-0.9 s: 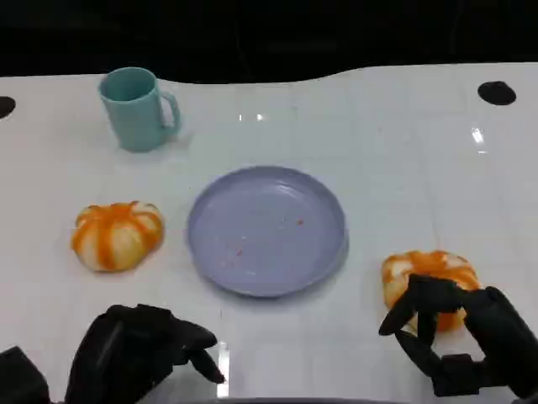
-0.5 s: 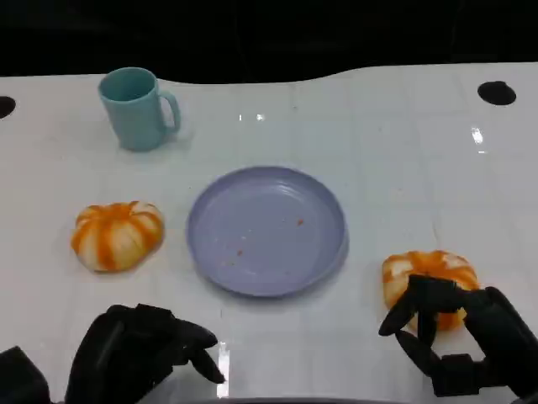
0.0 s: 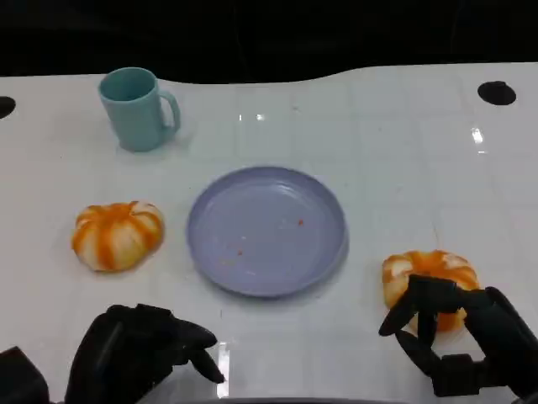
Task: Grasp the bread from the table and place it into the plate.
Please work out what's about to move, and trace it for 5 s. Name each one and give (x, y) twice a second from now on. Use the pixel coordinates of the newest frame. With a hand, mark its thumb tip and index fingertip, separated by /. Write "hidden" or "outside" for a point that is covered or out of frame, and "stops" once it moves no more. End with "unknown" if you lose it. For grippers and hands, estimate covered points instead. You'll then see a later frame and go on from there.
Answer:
orange-striped bread bun: (430, 290) (430, 290) (430, 290) (430, 290) (430, 290) (427, 289) (424, 287) (421, 285) (418, 277) (418, 267) (412, 224)
left black robot hand: (217, 341)/(224, 381) (218, 343)/(223, 383) (219, 345)/(222, 385) (224, 344)/(226, 382) (228, 341)/(231, 379) (230, 341)/(233, 379) (233, 341)/(236, 379) (235, 342)/(238, 380) (237, 343)/(239, 382) stops
right black robot hand: (396, 332)/(380, 333) (392, 328)/(371, 297) (395, 327)/(372, 255) (424, 341)/(390, 240) (429, 349)/(390, 256) (422, 340)/(385, 257) (415, 330)/(381, 258) (409, 321)/(376, 258) (402, 306)/(374, 259) (398, 297)/(376, 259) (387, 259)/(371, 220)

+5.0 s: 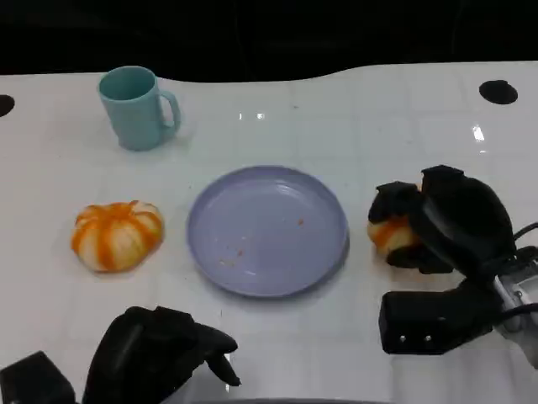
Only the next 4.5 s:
orange-striped bread bun: (412, 224) (372, 199) (334, 208) (297, 217) (281, 228) (280, 232) stops
left black robot hand: (237, 346)/(240, 384) (239, 348)/(241, 385) (241, 350)/(243, 388) (243, 353)/(245, 390) (244, 354)/(245, 391) (243, 352)/(245, 389) (242, 348)/(245, 386) (242, 347)/(245, 385) (235, 348)/(236, 385) (224, 350)/(228, 387)
right black robot hand: (387, 259)/(371, 220) (351, 237)/(337, 205) (317, 240)/(297, 197) (284, 244)/(257, 190) (268, 248)/(238, 178) (295, 275)/(266, 189) (352, 308)/(322, 247) (400, 335)/(377, 328) (414, 349)/(393, 353) (403, 348)/(383, 352)

